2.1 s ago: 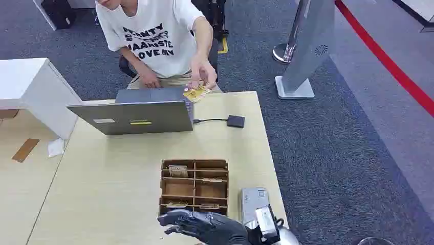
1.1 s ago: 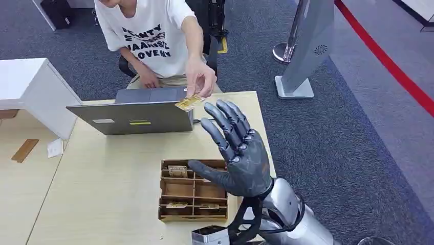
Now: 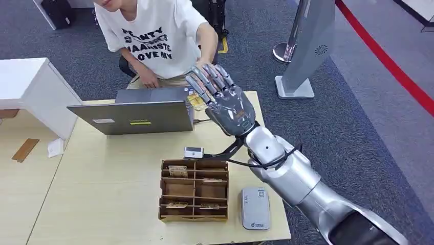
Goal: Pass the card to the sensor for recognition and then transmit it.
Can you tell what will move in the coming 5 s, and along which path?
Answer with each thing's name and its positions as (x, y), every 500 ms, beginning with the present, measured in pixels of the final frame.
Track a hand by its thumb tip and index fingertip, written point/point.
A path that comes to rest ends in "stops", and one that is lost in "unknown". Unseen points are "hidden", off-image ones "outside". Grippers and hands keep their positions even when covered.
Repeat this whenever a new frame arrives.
yellow printed card: (201, 100) (213, 96) hidden (192, 118) (210, 144) (228, 163) (246, 178) (265, 193) (266, 199) (257, 198) (253, 201)
robot hand: (206, 111)/(187, 78) (212, 100)/(206, 91) (213, 101)/(205, 91) (197, 118)/(199, 104) (217, 141)/(220, 127) (236, 159)/(239, 147) (253, 175)/(256, 163) (270, 191)/(273, 180) (271, 198)/(273, 187) (260, 199)/(261, 187) (255, 201)/(256, 190)
human hand on the left: (158, 85)/(155, 89) (158, 85)/(155, 89) (155, 73)/(153, 79) (159, 81)/(155, 93) stops
human hand on the right: (196, 91)/(207, 91) (212, 85)/(224, 83) (211, 81)/(222, 84) (186, 91)/(193, 102) (186, 93)/(193, 105) stops

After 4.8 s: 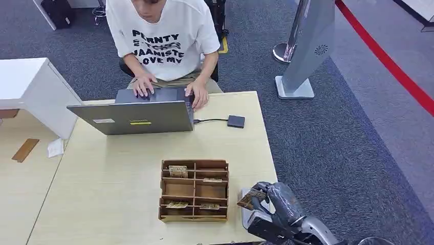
yellow printed card: (252, 199) (254, 204) (257, 207) (262, 208) (268, 209) (269, 208) (267, 204) (264, 201) stops
grey card reader: (256, 208) (256, 208) (257, 211) (260, 216) (262, 218) (262, 218) (260, 217) stops
robot hand: (255, 200)/(256, 188) (255, 203)/(256, 192) (256, 206)/(256, 195) (261, 207)/(261, 196) (268, 206)/(269, 195) (269, 205)/(269, 194) (266, 202)/(266, 191) (264, 199)/(264, 188) (262, 197)/(262, 186) stops

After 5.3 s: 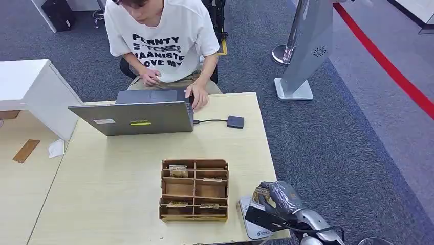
human hand on the left: (161, 74)/(158, 81) (160, 86)/(156, 90) (156, 87)/(152, 90) stops

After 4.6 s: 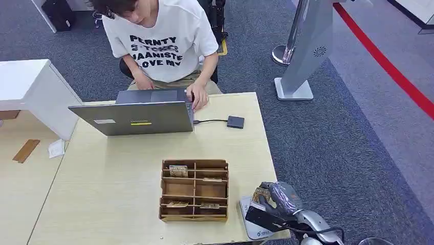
yellow printed card: (262, 199) (262, 199) (262, 199) (262, 199) (259, 190) (281, 169) (266, 141) (252, 113) (237, 85) (208, 84) (179, 84)
robot hand: (261, 196)/(261, 185) (261, 197)/(261, 186) (261, 197)/(261, 186) (261, 197)/(261, 186) (260, 190)/(263, 179) (285, 173)/(288, 164) (270, 145)/(270, 136) (255, 117)/(253, 108) (239, 89)/(236, 80) (231, 97)/(222, 78) (222, 106)/(209, 76)
human hand on the left: (155, 86)/(151, 91) (155, 86)/(151, 91) (155, 86)/(151, 91) (154, 86)/(151, 91) (154, 86)/(151, 91) (154, 86)/(151, 91) (154, 86)/(151, 90) (155, 86)/(152, 90) (155, 86)/(152, 90) (159, 85)/(156, 89) (163, 83)/(159, 88)
human hand on the right: (189, 99)/(193, 108) (190, 99)/(193, 108) (190, 100)/(193, 108) (191, 101)/(193, 108) (191, 101)/(193, 108) (191, 101)/(193, 108) (208, 91)/(205, 103) (225, 82)/(217, 97) (243, 72)/(229, 92) (211, 77)/(203, 90) (179, 81)/(177, 88)

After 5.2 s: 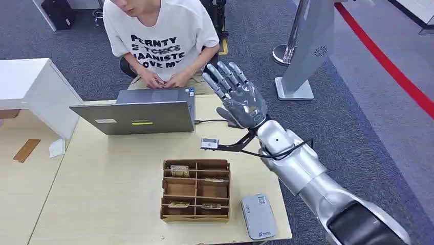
robot hand: (218, 110)/(203, 75) (207, 131)/(237, 76) (266, 148)/(235, 130) (269, 164)/(226, 137) (243, 176)/(223, 143) (204, 213)/(221, 147) (201, 215)/(216, 153) (205, 201)/(204, 175) (207, 196)/(203, 178) (209, 194)/(204, 176) (207, 196)/(201, 173)

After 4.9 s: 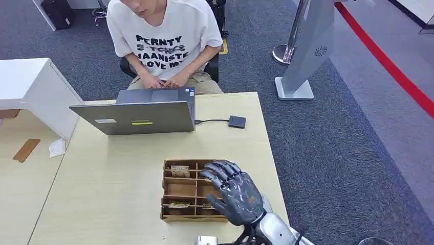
tan printed card: (213, 181) hidden hidden hidden (213, 181) (213, 181) (213, 181) (216, 181) (216, 178) (225, 169) (258, 153)
robot hand: (207, 196)/(201, 173) (207, 197)/(200, 177) (207, 196)/(203, 181) (213, 190)/(209, 174) (219, 185)/(215, 168) (220, 183)/(216, 167) (217, 185)/(215, 172) (217, 185)/(216, 177) (218, 182)/(217, 174) (228, 174)/(229, 166) (267, 161)/(274, 156)

